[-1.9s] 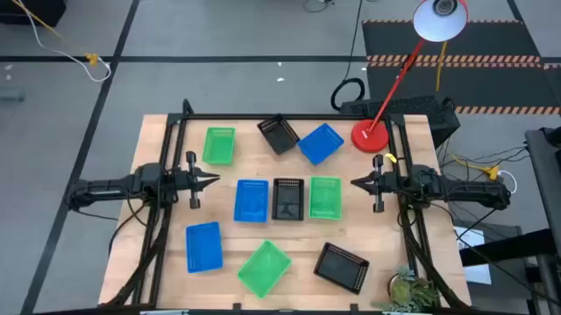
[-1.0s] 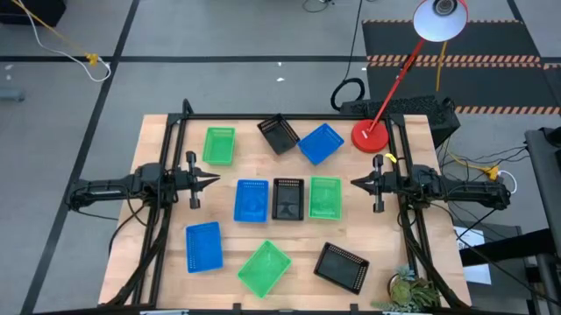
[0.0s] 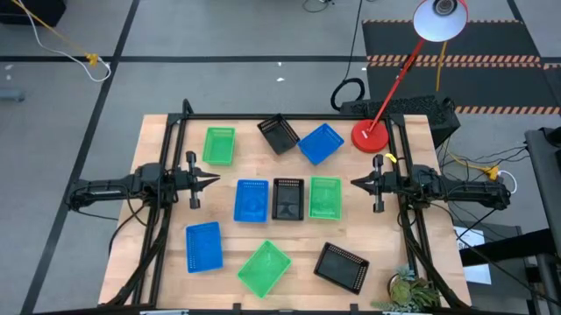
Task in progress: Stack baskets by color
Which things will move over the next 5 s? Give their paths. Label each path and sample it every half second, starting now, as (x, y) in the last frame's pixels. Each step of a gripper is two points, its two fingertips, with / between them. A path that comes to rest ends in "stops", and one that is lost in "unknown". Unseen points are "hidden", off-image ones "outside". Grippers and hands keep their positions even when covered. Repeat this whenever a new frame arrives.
robot's left gripper: (220, 177)/(220, 179) (220, 177)/(220, 179) (220, 177)/(220, 179) (220, 177)/(220, 179) (220, 177)/(220, 179) (220, 177)/(220, 179) (220, 177)/(220, 179) (216, 173)/(216, 175) (208, 159)/(208, 161) (232, 166)/(232, 168) (244, 170)/(244, 172)
robot's right gripper: (349, 185)/(349, 185) (349, 185)/(349, 185) (349, 185)/(349, 185) (350, 183)/(350, 183) (360, 171)/(360, 171) (358, 160)/(358, 160) (347, 165)/(347, 165) (344, 166)/(344, 166) (344, 166)/(344, 166) (343, 167)/(343, 167) (329, 168)/(329, 168)

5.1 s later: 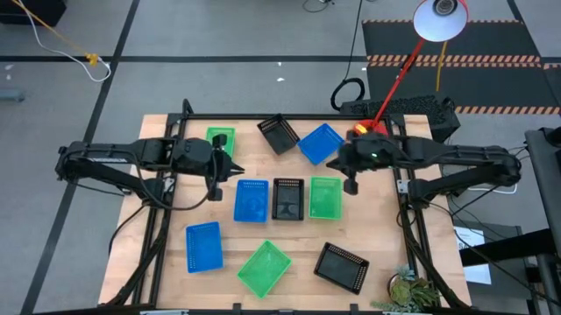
blue plastic basket: (320, 144) (320, 144) (320, 144) (319, 143) (318, 142) (312, 147) (298, 161) (291, 167) (290, 170) (284, 169) (276, 163)
robot's left gripper: (245, 170)/(245, 172) (245, 170)/(245, 172) (245, 170)/(245, 172) (245, 170)/(245, 172) (247, 168)/(247, 170) (263, 168)/(262, 173) (276, 176)/(273, 190) (280, 179)/(276, 190) (279, 181)/(277, 188) (275, 186)/(275, 187) (271, 183)/(271, 183)
robot's right gripper: (325, 164)/(325, 164) (323, 147)/(323, 144) (324, 154)/(324, 149) (324, 158)/(323, 153) (323, 151)/(323, 151) (311, 164)/(311, 163) (302, 181)/(302, 181) (298, 180)/(298, 180) (298, 187)/(298, 187) (296, 187)/(295, 186) (293, 188)/(292, 176)

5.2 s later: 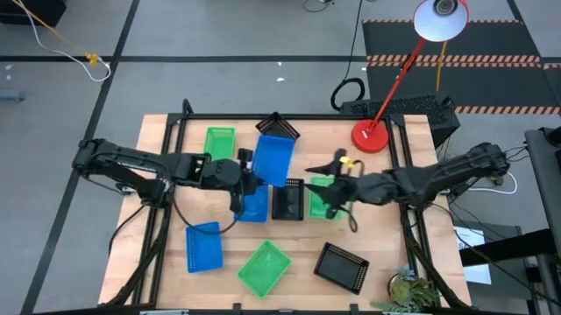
blue plastic basket: (273, 160) (257, 180) (250, 190) stops
robot's left gripper: (266, 182)/(266, 183) (255, 202)/(254, 203) (248, 214)/(248, 214) (247, 215)/(247, 216) (246, 216)/(246, 216) (246, 214)/(246, 215) (246, 211)/(246, 213) (245, 209)/(245, 211) (247, 206)/(248, 215) (250, 216)/(250, 224) (230, 245)/(230, 255)
robot's right gripper: (304, 181)/(306, 167) (324, 179)/(326, 166) (324, 181)/(327, 168) stops

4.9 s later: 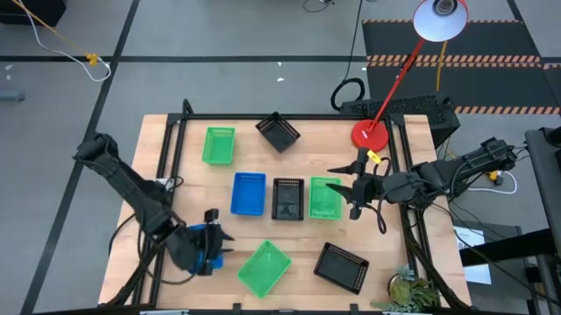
blue plastic basket: (204, 247) (204, 247) (204, 247) (204, 247) (204, 247) (204, 245) (203, 242) (206, 230) (215, 211) (227, 192) (234, 180)
robot's left gripper: (234, 241)/(233, 250) (219, 256)/(220, 265) (213, 251)/(214, 260) (207, 266)/(208, 275) (202, 267)/(203, 276) (200, 265)/(200, 271) (199, 264)/(199, 265) (201, 252)/(201, 252) (208, 234)/(208, 234) (220, 212)/(220, 212) (224, 198)/(224, 199)

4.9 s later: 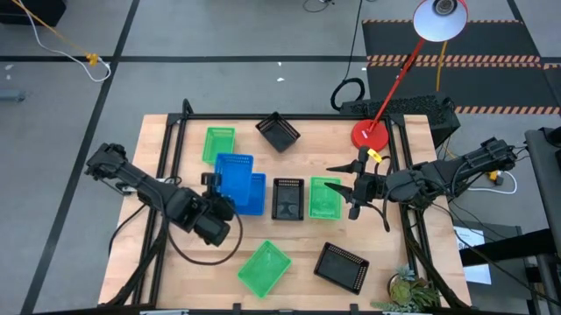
blue plastic basket: (232, 179) (240, 181) (244, 186) (247, 190) stops
robot's left gripper: (225, 200)/(224, 201) (232, 201)/(232, 201) (237, 204)/(237, 205) (237, 207)/(237, 209) (241, 207)/(241, 210) (242, 204)/(242, 214) (243, 203)/(243, 214) (230, 179)/(231, 191) (224, 163)/(225, 175) (221, 155)/(221, 167) (218, 156)/(218, 167)

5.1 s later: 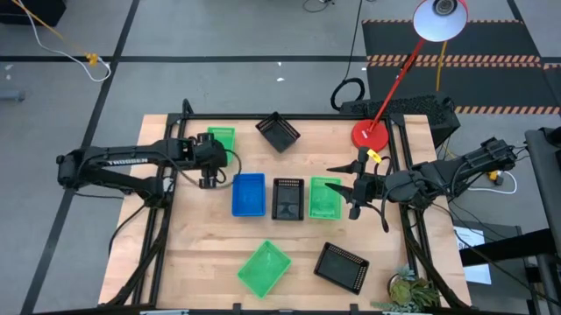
green plastic basket: (219, 145) (219, 145) (219, 145) (223, 144) (229, 142) (235, 140) (245, 150) (264, 162) (267, 165) stops
robot's left gripper: (218, 155)/(219, 166) (215, 156)/(215, 167) (214, 157)/(214, 166) (213, 162)/(213, 163) (216, 157)/(216, 158) (229, 158)/(229, 159) (236, 169)/(236, 170) (254, 182)/(254, 183) stops
robot's right gripper: (325, 182)/(327, 170) (325, 182)/(327, 170) (325, 182)/(327, 170) (325, 182)/(327, 170) (325, 182)/(327, 170) (319, 182)/(321, 169) (299, 168)/(303, 156) (296, 173)/(298, 161) (295, 174)/(296, 161) (287, 176)/(284, 164) (281, 188)/(276, 178)

